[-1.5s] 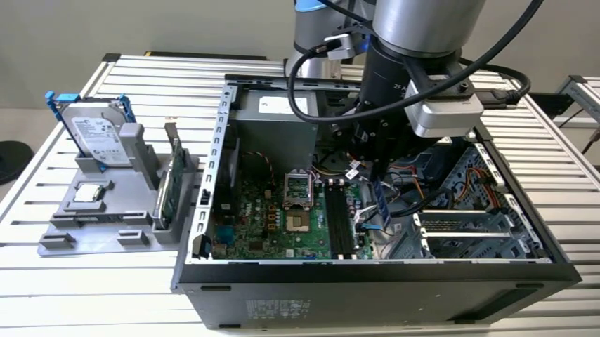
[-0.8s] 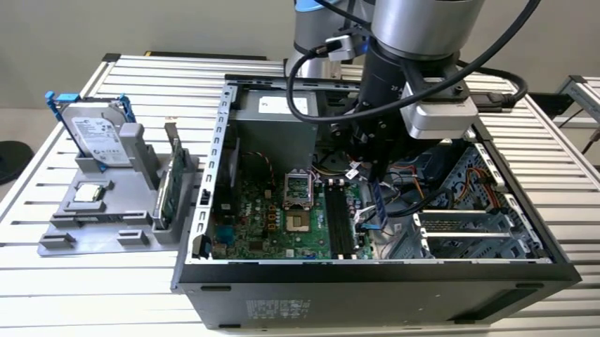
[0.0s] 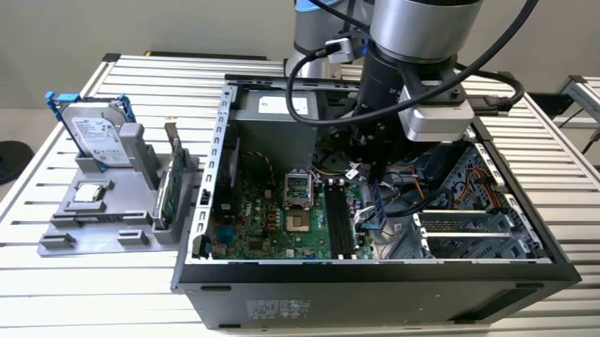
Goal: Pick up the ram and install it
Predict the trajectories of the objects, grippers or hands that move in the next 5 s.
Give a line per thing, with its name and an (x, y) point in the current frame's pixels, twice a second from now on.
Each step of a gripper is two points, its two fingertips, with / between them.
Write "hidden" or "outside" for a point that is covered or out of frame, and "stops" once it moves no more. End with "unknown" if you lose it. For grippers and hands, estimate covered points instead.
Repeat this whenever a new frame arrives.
blue RAM stick: (375, 189) (374, 189) (373, 189) (373, 189) (372, 189) (370, 189) (369, 188) (368, 186) (366, 184) (364, 182) (363, 180)
gripper: (372, 180)/(372, 180) (371, 180)/(371, 180) (370, 181)/(370, 181) (370, 181)/(370, 181) (369, 180)/(369, 180) (367, 180)/(367, 180) (366, 179)/(366, 179) (364, 177)/(364, 177) (362, 174)/(362, 174) (360, 170)/(360, 170) (359, 167)/(359, 167)

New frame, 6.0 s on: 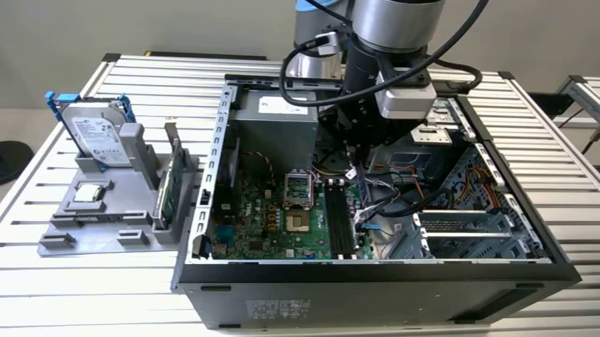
blue RAM stick: (360, 177) (360, 176) (360, 176) (359, 177) (359, 178) (358, 179) (358, 180) (357, 181) (356, 184) (355, 187) (355, 190)

